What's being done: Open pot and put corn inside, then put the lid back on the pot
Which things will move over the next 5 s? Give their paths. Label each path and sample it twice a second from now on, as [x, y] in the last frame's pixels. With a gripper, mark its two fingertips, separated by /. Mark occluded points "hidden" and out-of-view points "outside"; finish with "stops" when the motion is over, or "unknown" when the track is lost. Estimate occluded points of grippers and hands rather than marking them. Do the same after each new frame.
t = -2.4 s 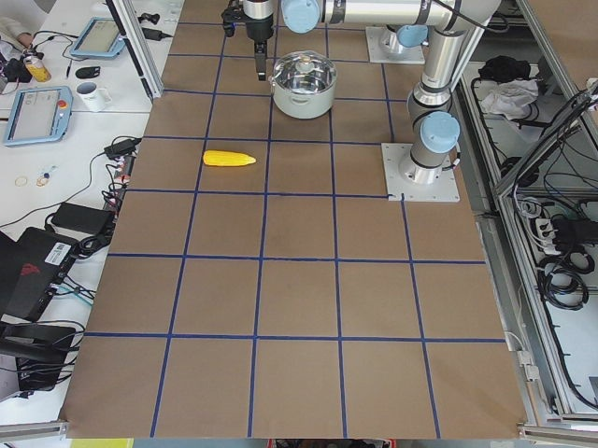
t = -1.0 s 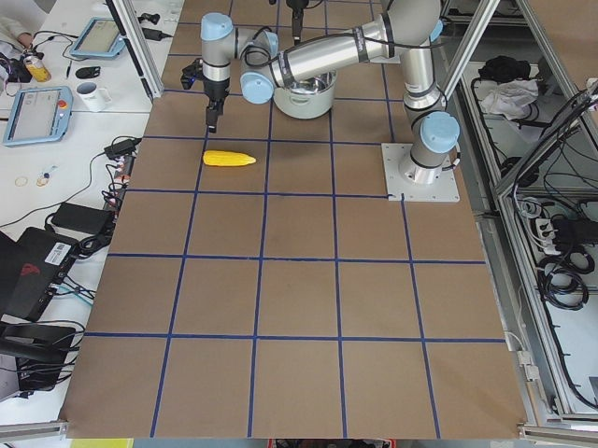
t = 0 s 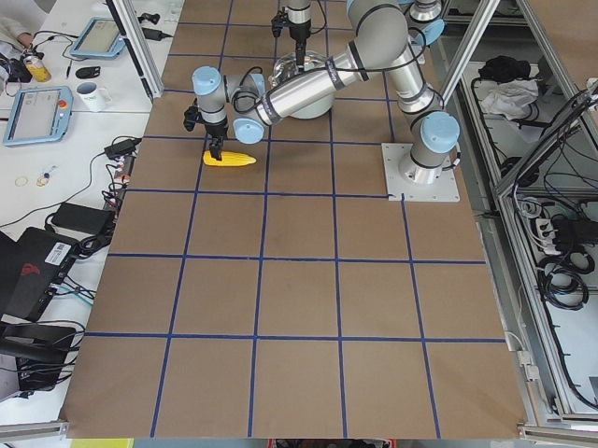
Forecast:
yellow corn cob: [228, 159] [228, 159] [226, 154] [225, 147] [232, 129] [243, 107] [255, 85] [267, 63] [285, 62] [302, 62] [304, 72]
robot's left gripper: [223, 166]/[227, 147] [226, 172]/[231, 154] [226, 167]/[229, 158] [224, 157]/[226, 148] [232, 137]/[233, 130] [238, 106]/[239, 99] [246, 81]/[246, 74] [262, 74]/[262, 68] [285, 72]/[284, 66] [299, 72]/[299, 66] [305, 74]/[305, 69]
robot's right gripper: [300, 73]/[301, 59] [301, 72]/[303, 59] [301, 71]/[302, 62] [301, 71]/[302, 63] [301, 59]/[302, 51] [299, 42]/[301, 35] [289, 4]/outside outside stops

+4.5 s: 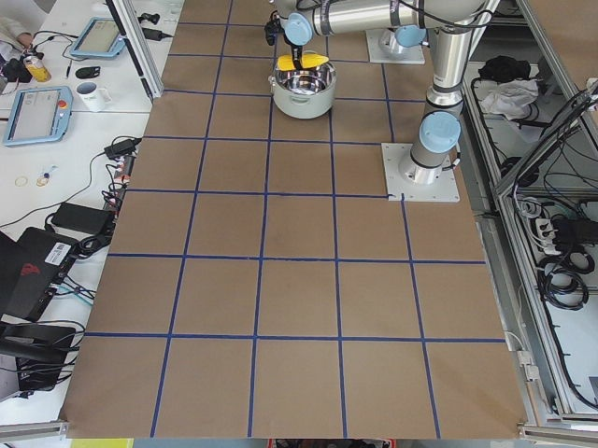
yellow corn cob: [302, 62] [304, 71] [305, 81] [303, 85] stops
glass pot lid: hidden hidden hidden hidden hidden [303, 37] [303, 54] [303, 63] [305, 65] stops
robot's left gripper: [299, 72]/[298, 66] [305, 74]/[305, 69] [306, 76]/[306, 61] [300, 75]/[300, 58] [277, 74]/[277, 56] [263, 75]/[261, 57] [259, 88]/[256, 69] stops
robot's right gripper: outside outside outside outside [296, 5]/outside [296, 36]/[297, 29] [296, 56]/[297, 48] [299, 61]/[301, 53] [302, 63]/[303, 55] stops

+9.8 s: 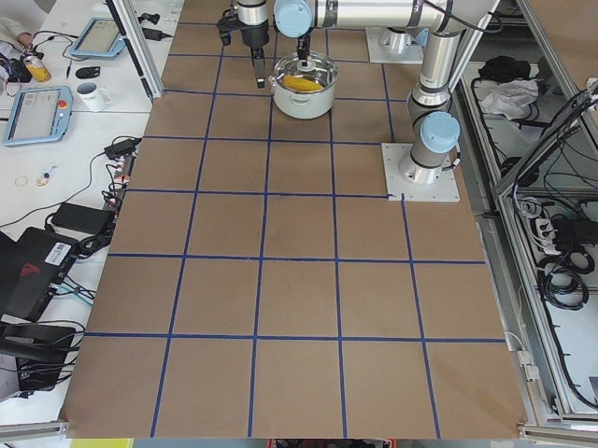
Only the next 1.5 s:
robot's right gripper: [303, 67]/[305, 59] [303, 67]/[305, 57] [300, 62]/[304, 47] [294, 20]/[298, 7]

